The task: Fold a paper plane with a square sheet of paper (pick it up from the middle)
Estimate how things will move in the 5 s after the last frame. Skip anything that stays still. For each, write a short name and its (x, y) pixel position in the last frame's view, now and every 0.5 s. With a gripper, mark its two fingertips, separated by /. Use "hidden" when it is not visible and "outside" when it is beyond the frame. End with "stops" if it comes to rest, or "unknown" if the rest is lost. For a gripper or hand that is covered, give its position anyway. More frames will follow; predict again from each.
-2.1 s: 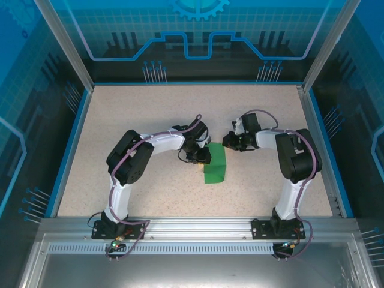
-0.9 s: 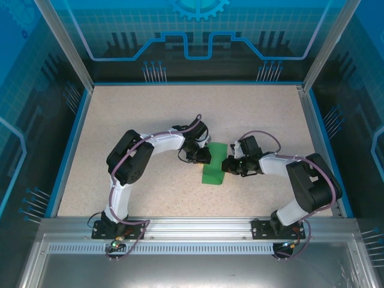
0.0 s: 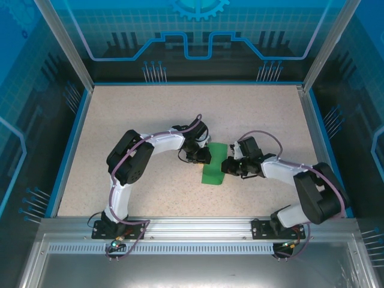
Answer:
robot's left gripper: (205, 164)/(207, 164) (205, 164)/(207, 164) (204, 164)/(207, 164) (204, 164)/(207, 164) (204, 164)/(207, 164) (204, 164)/(207, 164) (205, 164)/(207, 164) (205, 164)/(208, 164) (200, 161)/(207, 162) (190, 172)/(200, 172) (189, 179)/(199, 177)
robot's right gripper: (221, 169)/(223, 169) (218, 173)/(219, 173) (215, 181)/(216, 181) (217, 189)/(219, 189) (214, 182)/(215, 182) (217, 187)/(219, 187) (223, 182)/(224, 182) (222, 168)/(224, 168) stops

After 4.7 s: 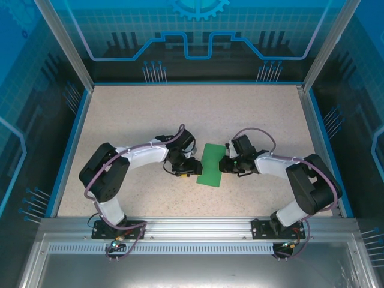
robot's left gripper: (189, 176)/(199, 175) (190, 179)/(200, 177) (195, 178)/(203, 175) (196, 181)/(204, 179) (197, 180)/(200, 179) (200, 177)/(200, 177) (204, 175)/(204, 175) (211, 174)/(211, 174) (217, 171)/(217, 171) (221, 169)/(221, 169) (222, 169)/(222, 169)
robot's right gripper: (220, 167)/(222, 168) (220, 169)/(222, 169) (220, 169)/(222, 169) (220, 169)/(222, 169) (220, 169)/(221, 169) (220, 169)/(221, 169) (218, 165)/(221, 165) (221, 163)/(223, 163) (225, 165)/(228, 165) (228, 167)/(230, 167) (227, 171)/(230, 171)

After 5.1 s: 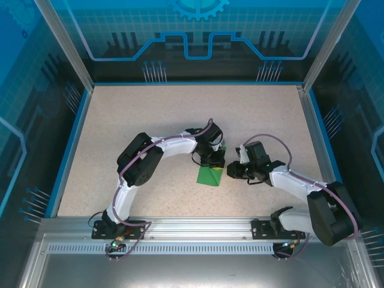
robot's right gripper: (227, 171)/(230, 171) (225, 173)/(227, 173) (221, 176)/(224, 176) (217, 178)/(219, 178) (216, 177)/(218, 176) (225, 179)/(226, 180) (224, 183)/(225, 183) (219, 179)/(220, 180) stops

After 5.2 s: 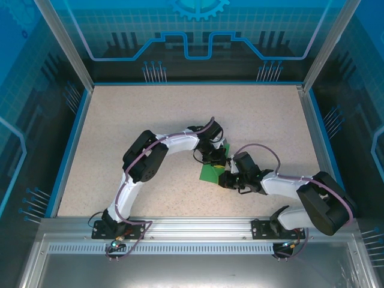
robot's left gripper: (223, 167)/(224, 167) (222, 166)/(227, 166) (220, 162)/(227, 161) (221, 150)/(229, 149) (209, 161)/(215, 161) (214, 166)/(217, 166) stops
robot's right gripper: (219, 182)/(220, 182) (219, 181)/(220, 181) (219, 178)/(220, 179) (218, 178)/(219, 179) (217, 178)/(218, 179) (216, 178)/(217, 179) (217, 179)/(218, 179) (217, 180)/(218, 180) (219, 180)/(221, 181) (222, 166)/(223, 166) (218, 163)/(218, 163)

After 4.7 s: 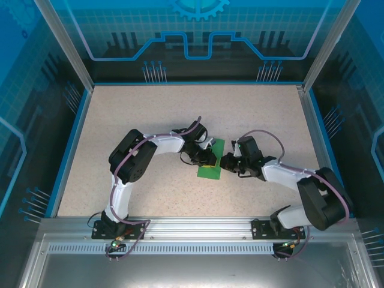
robot's left gripper: (212, 166)/(215, 166) (212, 166)/(214, 166) (212, 166)/(215, 166) (211, 165)/(214, 164) (207, 160)/(209, 159) (203, 155)/(205, 154) (198, 149)/(201, 149) (190, 144)/(197, 143) (194, 163)/(203, 161) (201, 163)/(209, 160) (205, 162)/(209, 160)
robot's right gripper: (220, 163)/(221, 164) (218, 167)/(218, 167) (216, 172)/(216, 172) (215, 173)/(215, 173) (214, 172)/(214, 172) (214, 172)/(214, 172) (213, 172)/(213, 172) (214, 174)/(215, 174) (217, 174)/(220, 174) stops

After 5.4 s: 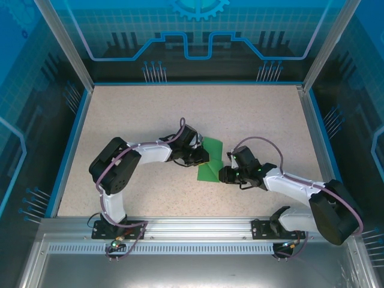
green paper sheet: (211, 160) (211, 159) (214, 153) (220, 145) (222, 141) (224, 139) (231, 137) (233, 140) (222, 148) (212, 155) (206, 160)
robot's left gripper: (207, 162)/(209, 161) (210, 160)/(210, 160) (213, 145)/(213, 145) (216, 139)/(216, 139) (217, 135)/(217, 135) (217, 138)/(217, 138) (216, 138)/(220, 133) (204, 135)/(211, 129) (188, 128)/(196, 122) (183, 126)/(191, 120) (183, 132)/(192, 127)
robot's right gripper: (220, 176)/(224, 176) (219, 172)/(226, 175) (221, 159)/(227, 166) (224, 148)/(227, 157) (228, 142)/(229, 149) (231, 144)/(231, 146) (234, 147)/(234, 147) (241, 148)/(241, 148) (228, 152)/(229, 151) (202, 166)/(205, 164) (191, 174)/(199, 169)

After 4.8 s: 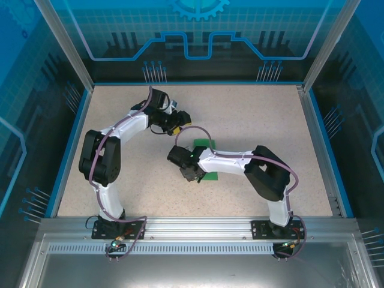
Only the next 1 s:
robot's left gripper: (182, 130)/(191, 124) (188, 142)/(197, 138) (201, 153)/(205, 152)
robot's right gripper: (192, 173)/(199, 169) (204, 167)/(213, 165) (221, 169)/(231, 168)

